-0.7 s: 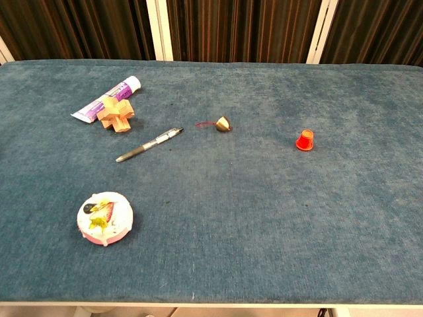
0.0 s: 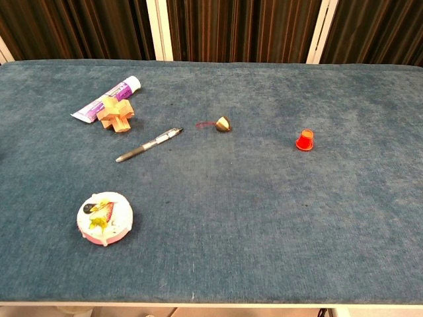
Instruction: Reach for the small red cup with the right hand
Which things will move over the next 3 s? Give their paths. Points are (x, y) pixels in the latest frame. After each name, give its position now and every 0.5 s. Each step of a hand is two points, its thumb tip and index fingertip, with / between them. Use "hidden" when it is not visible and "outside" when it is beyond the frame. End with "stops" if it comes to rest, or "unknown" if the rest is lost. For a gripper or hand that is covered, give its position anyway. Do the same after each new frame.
small red cup: (305, 141) (305, 141) (305, 141) (305, 141) (302, 135) (286, 91) (268, 40)
right robot hand: outside (406, 143)/(381, 98) (339, 146)/(322, 112) (316, 150)/(305, 126) (301, 147)/(295, 130) (284, 105)/(278, 89) (266, 57)/(258, 38)

